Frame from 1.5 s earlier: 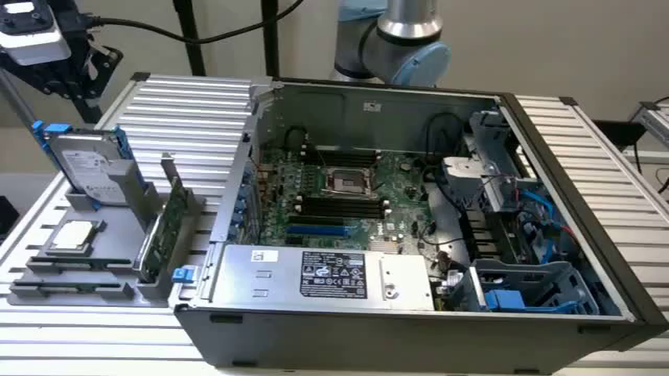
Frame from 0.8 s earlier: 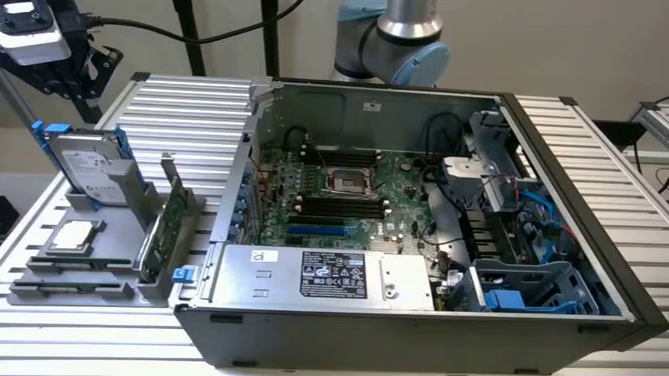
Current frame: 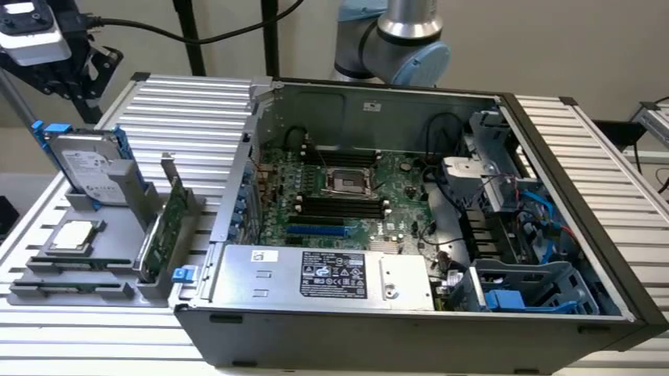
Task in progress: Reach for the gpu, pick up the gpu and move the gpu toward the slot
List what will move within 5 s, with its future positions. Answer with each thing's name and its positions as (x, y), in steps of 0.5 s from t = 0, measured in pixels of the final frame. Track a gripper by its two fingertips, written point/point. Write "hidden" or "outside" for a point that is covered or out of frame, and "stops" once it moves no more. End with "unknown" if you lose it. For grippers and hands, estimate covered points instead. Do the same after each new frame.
black two-finger gripper: (89, 122)/(97, 120) (95, 131)/(104, 129) (102, 140)/(110, 138) (108, 149)/(116, 147) (115, 159)/(123, 157) (123, 168)/(132, 166) (128, 173)/(136, 171) (129, 174)/(137, 172) (129, 174)/(137, 172) (124, 174)/(141, 173) (117, 173)/(147, 173)

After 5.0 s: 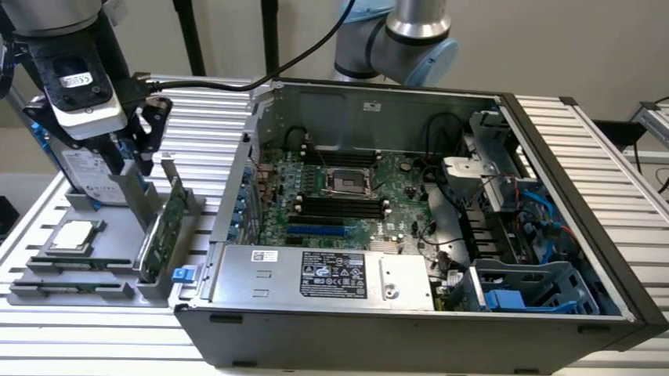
black two-finger gripper: (117, 173)/(147, 173) (118, 178)/(149, 178) (118, 182)/(151, 182) (119, 187)/(153, 187) (121, 194)/(154, 194) (121, 201)/(156, 201) (123, 208)/(158, 207) (125, 214)/(160, 213) (128, 219)/(162, 218) (132, 223)/(165, 221) (135, 227)/(168, 225)

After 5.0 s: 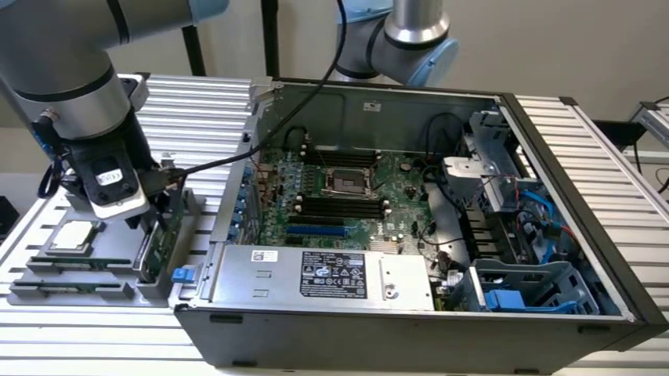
black two-finger gripper: (135, 227)/(168, 225) (136, 227)/(170, 225) (137, 228)/(171, 226) (138, 229)/(171, 227) (140, 229)/(171, 227) (141, 229)/(170, 227) (142, 230)/(170, 227) (143, 230)/(169, 228) (148, 231)/(166, 228) stops

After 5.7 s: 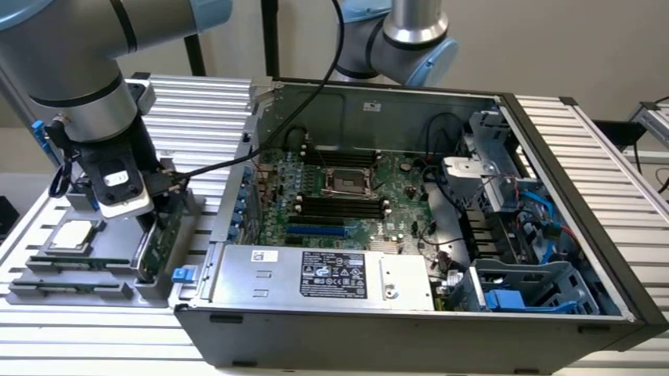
green graphics card: (161, 228) (158, 222) (154, 214) (150, 206) (146, 197) (142, 188) (140, 179) (143, 167) (152, 154) (165, 140) (183, 134)
black two-finger gripper: (148, 229)/(163, 227) (145, 224)/(161, 221) (142, 216)/(158, 214) (137, 206)/(154, 204) (132, 195)/(150, 193) (128, 184)/(146, 182) (125, 173)/(143, 171) (130, 158)/(148, 156) (138, 143)/(157, 141) (152, 127)/(172, 124) (171, 118)/(192, 116)

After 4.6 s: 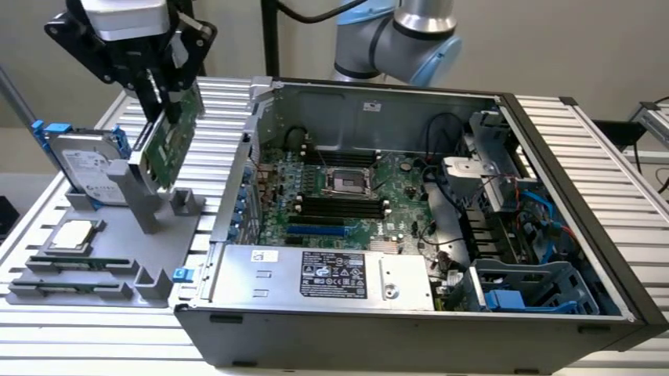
green graphics card: (167, 137) (187, 133) (206, 129) (227, 129) (249, 130) (270, 132) (295, 135) (315, 137) (334, 139) (352, 141) (371, 143)
black two-finger gripper: (155, 123)/(175, 121) (176, 117)/(196, 115) (197, 111)/(217, 109) (219, 109)/(240, 108) (242, 110)/(262, 110) (265, 111)/(285, 111) (289, 113)/(308, 114) (309, 116)/(327, 117) (327, 119)/(345, 120) (345, 122)/(362, 123) (363, 125)/(380, 126)

